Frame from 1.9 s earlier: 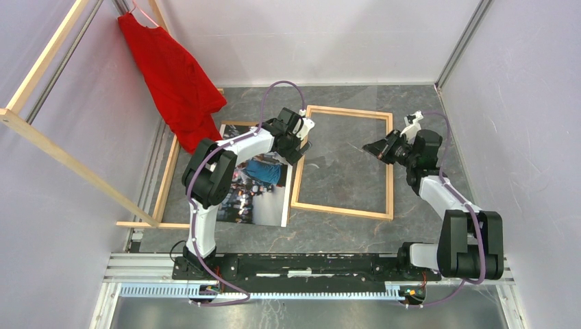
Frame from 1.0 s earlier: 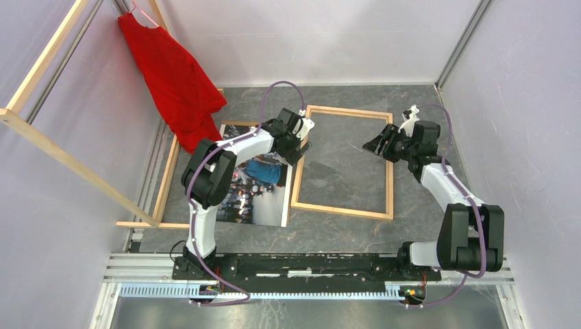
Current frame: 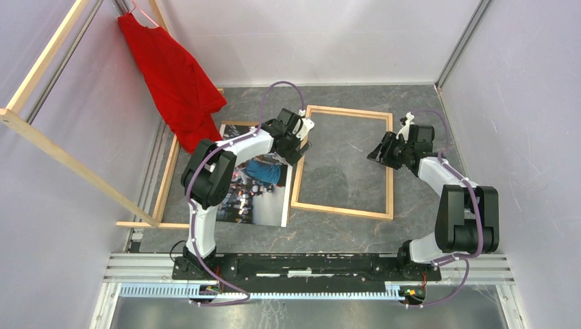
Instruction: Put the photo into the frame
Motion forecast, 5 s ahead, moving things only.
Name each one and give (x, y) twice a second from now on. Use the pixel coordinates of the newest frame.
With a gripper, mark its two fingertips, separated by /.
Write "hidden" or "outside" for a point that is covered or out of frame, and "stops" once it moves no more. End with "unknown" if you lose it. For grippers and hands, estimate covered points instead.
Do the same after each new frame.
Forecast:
clear plastic sheet: (345, 159) (345, 160) (346, 161) (346, 161) (346, 160) (344, 156) (339, 148) (336, 144) (338, 149) (340, 153) (342, 157)
robot's left gripper: (279, 146)/(295, 160) (279, 146)/(295, 160) (279, 146)/(295, 160) (279, 146)/(295, 160) (279, 146)/(294, 160) (278, 146)/(294, 160) (271, 145)/(287, 157) (261, 132)/(279, 142) (256, 130)/(274, 140) (256, 132)/(274, 142) (264, 134)/(282, 145)
robot's right gripper: (368, 156)/(377, 160) (371, 163)/(371, 163) (370, 164)/(370, 164) (371, 169)/(371, 169) (370, 167)/(370, 167) (366, 153)/(366, 153) (364, 137)/(364, 137) (346, 127)/(346, 127) (345, 158)/(345, 158) (358, 163)/(358, 163) (364, 162)/(364, 162)

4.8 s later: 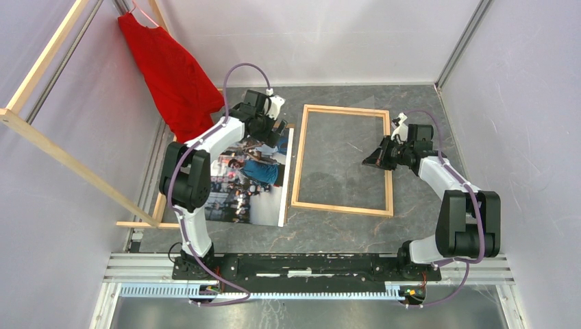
robot's left gripper: (259, 132)/(277, 143) (267, 138)/(284, 150) (268, 140)/(285, 151) (268, 140)/(285, 152) (271, 140)/(288, 152) (275, 144)/(291, 157) stops
robot's right gripper: (363, 162)/(363, 162) (366, 161)/(366, 161) (368, 160)/(368, 160) (371, 158)/(371, 158) (370, 157)/(370, 157) (364, 153)/(364, 153) (360, 151)/(360, 151) (360, 152)/(360, 152) (364, 152)/(369, 157) (368, 154)/(379, 161) (365, 160)/(378, 166)

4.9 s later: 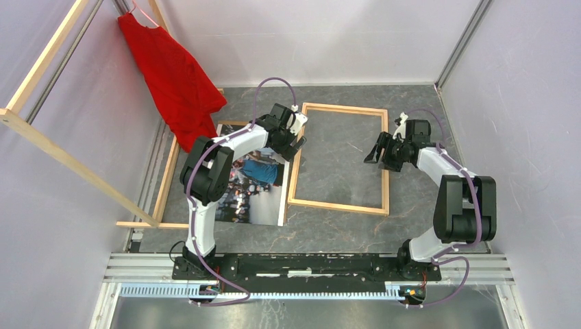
clear plastic sheet: (341, 157) (341, 157) (341, 157) (341, 158) (341, 158) (340, 157) (340, 156) (337, 150) (334, 146) stops
robot's right gripper: (365, 160)/(378, 166) (366, 160)/(384, 164) (365, 161)/(382, 165) (364, 166)/(382, 168) (366, 165)/(379, 168) (361, 159)/(368, 163) (360, 150)/(360, 151) (356, 143)/(356, 143) (350, 142)/(350, 142) (348, 143)/(348, 143) (344, 143)/(344, 143)

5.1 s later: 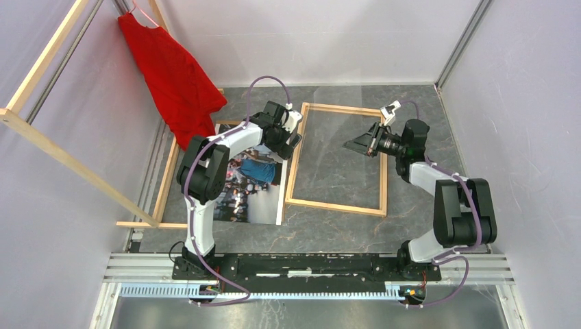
clear plastic sheet: (331, 145) (334, 148) (336, 150) (336, 152) (337, 154) (334, 151) (334, 151) (335, 154) stops
robot's right gripper: (343, 145)/(343, 145) (349, 150)/(349, 150) (354, 158)/(355, 158) (356, 158)/(358, 159) (355, 155)/(357, 157) (350, 152)/(352, 152) (349, 151)/(351, 151) (348, 158)/(360, 159) (357, 161)/(376, 162) (359, 163)/(381, 161) (362, 166)/(383, 164)

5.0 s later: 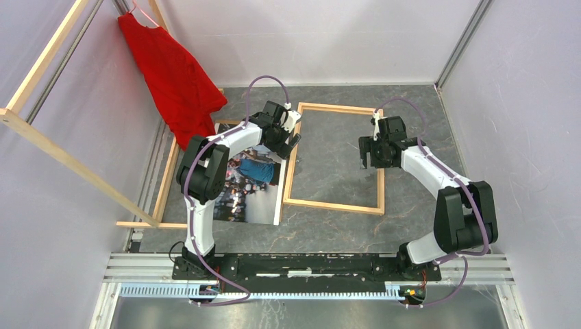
printed photo: (245, 174) (245, 174) (245, 174) (244, 173) (243, 173) (243, 173) (241, 172) (241, 172) (241, 171) (239, 170) (234, 169)
brown backing board: (247, 170) (247, 170) (247, 170) (246, 169) (245, 169) (245, 169) (243, 168) (243, 168) (242, 167) (241, 167) (236, 165)
robot's right gripper: (362, 166)/(383, 164) (360, 173)/(381, 172) (360, 172)/(379, 171) (360, 170)/(378, 169) (362, 172)/(376, 171) (368, 172)/(376, 171) (374, 173)/(374, 172) (357, 178)/(358, 177) (356, 162)/(376, 163) (364, 164)/(383, 170) (361, 158)/(374, 166)

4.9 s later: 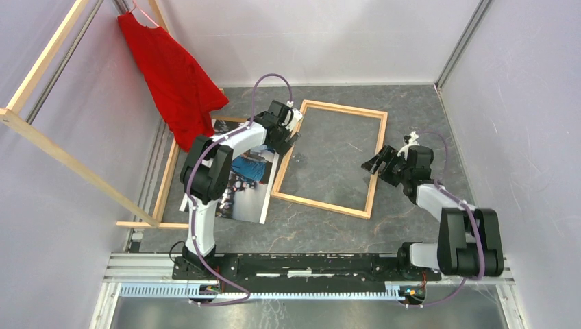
wooden picture frame: (333, 156) (333, 142) (345, 144) (342, 144) (340, 140) (339, 140) (339, 140) (338, 139) (338, 140) (337, 146) (337, 151)
clear plastic sheet: (333, 156) (333, 142) (345, 144) (342, 144) (340, 140) (339, 140) (339, 140) (338, 139) (338, 140) (337, 146) (337, 151)
robot's left gripper: (269, 139)/(285, 152) (282, 143)/(297, 157) (273, 138)/(289, 152) (306, 144)/(316, 168) (322, 163)/(329, 193) (328, 159)/(338, 183) (330, 157)/(339, 178) (325, 154)/(332, 168) (328, 159)/(328, 159) (321, 158)/(321, 158) (317, 153)/(317, 153)
robot's right gripper: (361, 164)/(375, 172) (348, 153)/(353, 154) (347, 143)/(351, 145) (345, 140)/(348, 144) (341, 133)/(345, 139) (340, 133)/(345, 139) (340, 138)/(344, 142) (339, 141)/(345, 146) (343, 146)/(349, 152) (348, 159)/(354, 165) (352, 168)/(358, 175)

